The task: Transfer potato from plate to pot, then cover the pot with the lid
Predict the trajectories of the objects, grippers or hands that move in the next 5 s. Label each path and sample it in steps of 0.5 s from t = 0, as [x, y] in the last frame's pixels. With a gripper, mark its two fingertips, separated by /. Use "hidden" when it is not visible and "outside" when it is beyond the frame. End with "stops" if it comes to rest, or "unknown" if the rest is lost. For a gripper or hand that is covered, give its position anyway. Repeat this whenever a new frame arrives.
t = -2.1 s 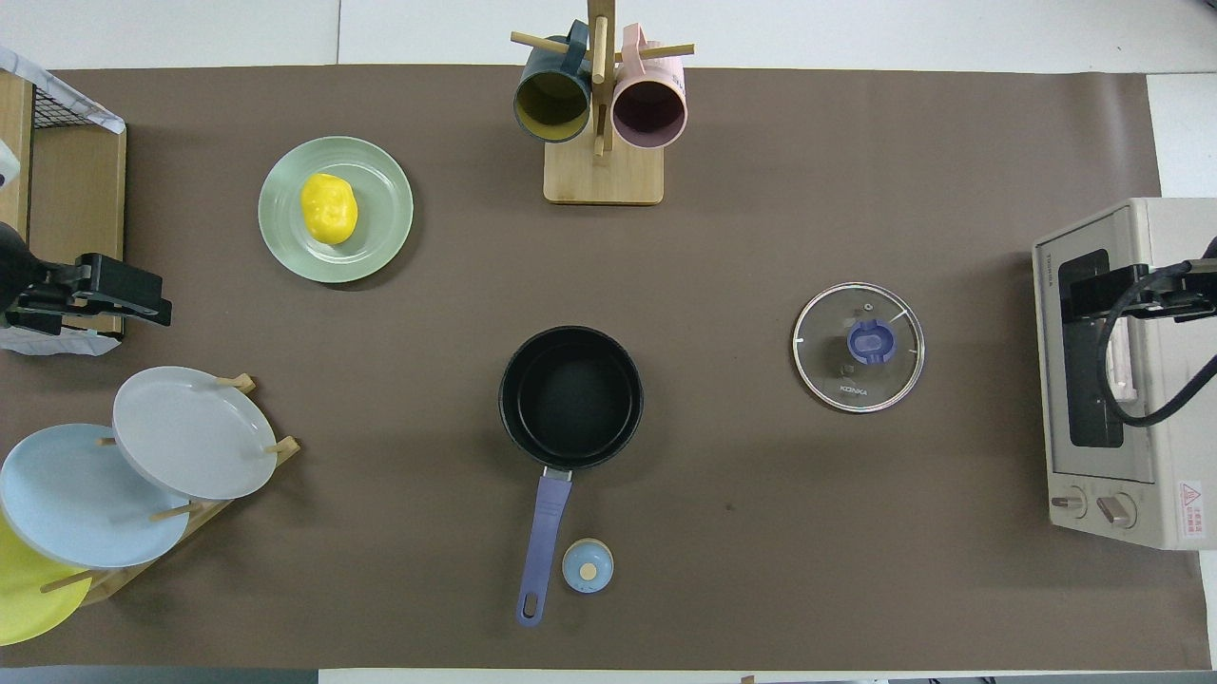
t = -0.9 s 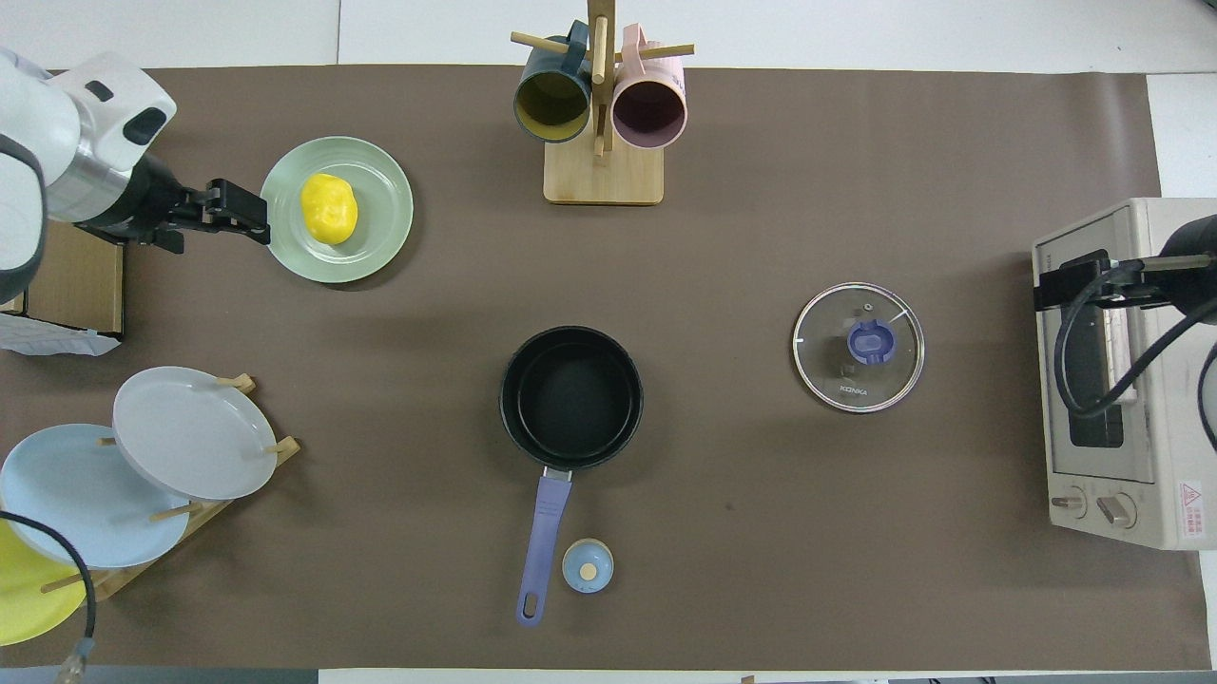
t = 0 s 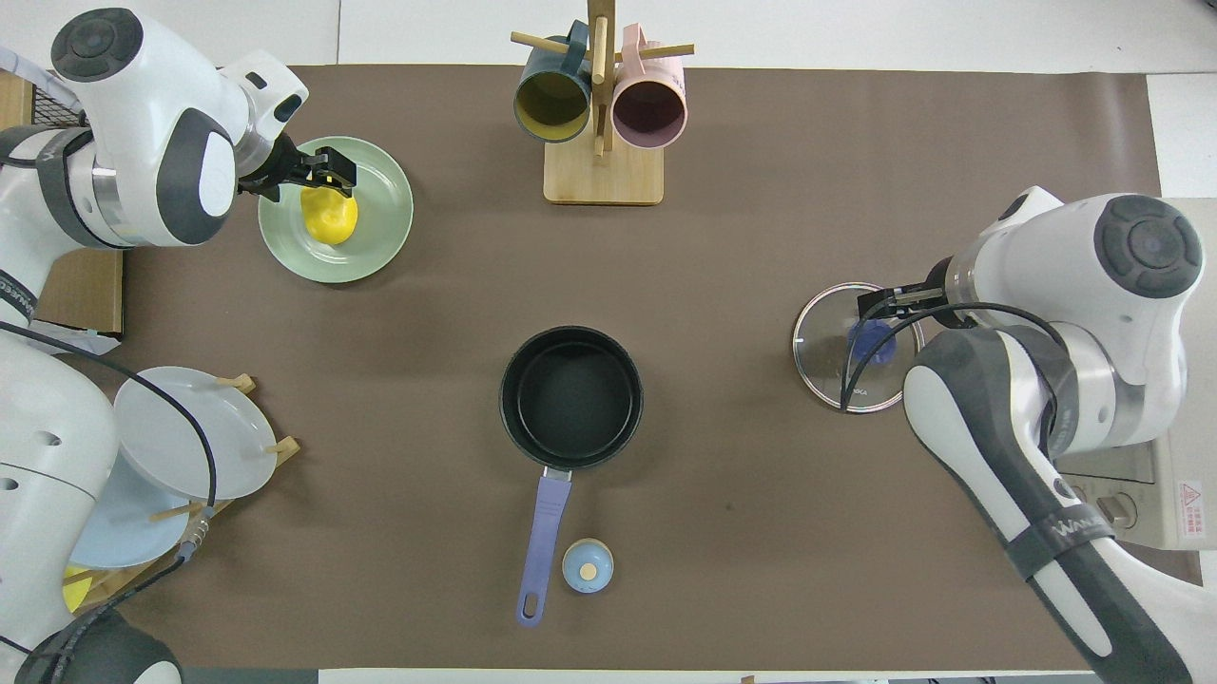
yellow potato: [329, 207] [329, 207] [322, 209] [387, 256] [509, 349] [565, 399] [566, 403] [572, 405] [571, 402] hidden hidden
glass lid with blue knob: [858, 346] [858, 346] [858, 346] [858, 346] [860, 338] [843, 322] [787, 322] [759, 331] [752, 331] [653, 363] [573, 391]
robot's left gripper: [344, 187]/[277, 192] [350, 196]/[286, 200] [342, 197]/[297, 200] [361, 197]/[307, 214] [559, 331]/[507, 344] [583, 378]/[536, 388] [583, 379]/[538, 388] [597, 389]/[547, 397] [597, 376]/[528, 388] [439, 294]/[354, 314] [168, 304]/[65, 312]
robot's right gripper: [946, 300]/[872, 308] [902, 320]/[835, 331] [896, 325]/[830, 337] [897, 332]/[832, 345] [882, 335]/[843, 343] [878, 306]/[840, 316] [796, 312]/[761, 322] [776, 321]/[741, 332] [772, 320]/[737, 331] [693, 345]/[657, 353] [570, 382]/[536, 388]

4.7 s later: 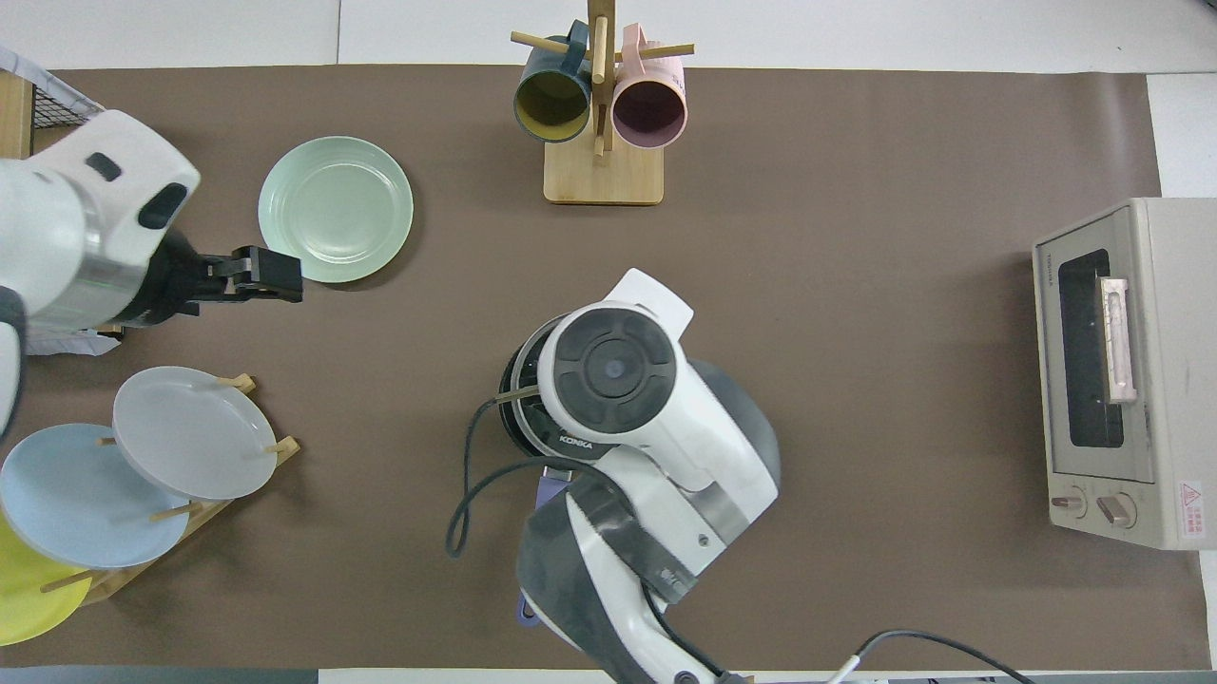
robot's left gripper: [282, 287]/[187, 301] [141, 320]/[35, 325] [155, 329]/[51, 334] [155, 325]/[51, 330] [153, 345]/[47, 349] [153, 346]/[47, 350] [152, 342]/[46, 347] [141, 325]/[32, 329] stops
robot's right gripper: [609, 379]/[572, 385] [581, 374]/[547, 380] [587, 383]/[553, 388] [588, 385]/[554, 390] [590, 388]/[557, 393] [586, 391]/[553, 395] [586, 391]/[553, 395] [586, 390]/[549, 395] [591, 389]/[536, 396] [616, 363]/[538, 370] [775, 300]/[681, 312]

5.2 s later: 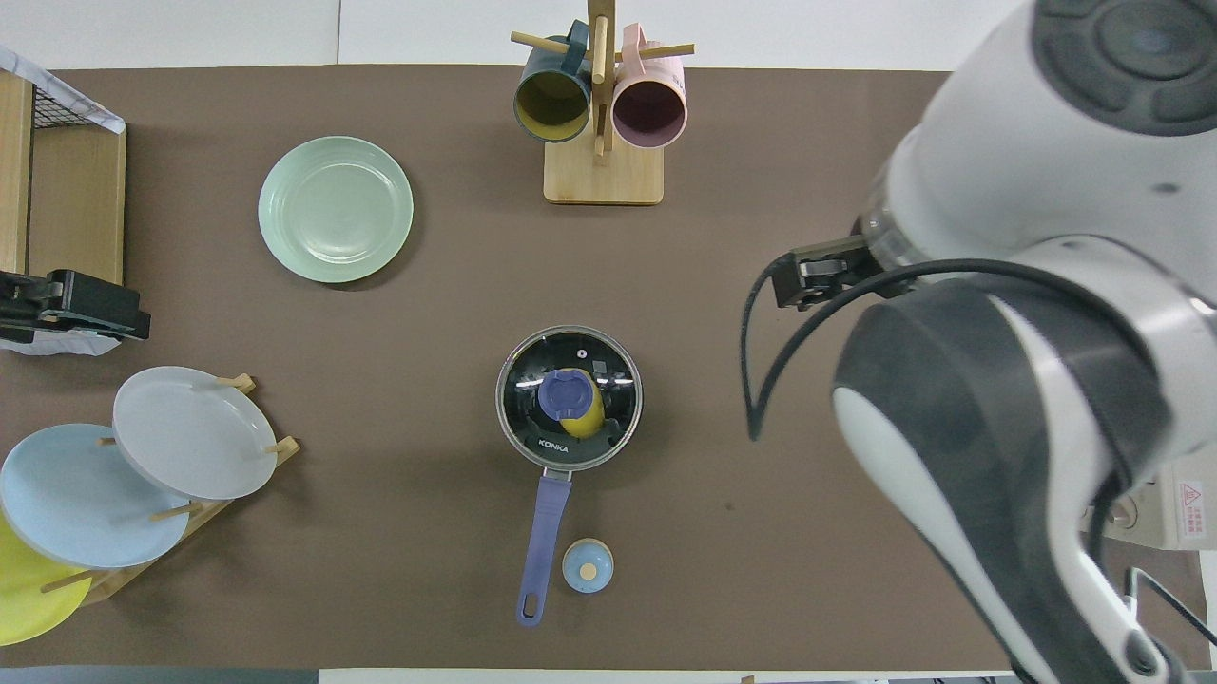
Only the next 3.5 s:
robot's left gripper: [137, 324]/[27, 328] [105, 327]/outside [132, 321]/[22, 333] [145, 324]/[38, 335] stops
robot's right gripper: [893, 283]/[791, 298] [1021, 356]/[909, 367] [1089, 325]/[985, 333] [1083, 313]/[978, 324] [1087, 308]/[981, 319] [1090, 307]/[984, 318] [1102, 306]/[996, 315] [1161, 306]/[1053, 307]

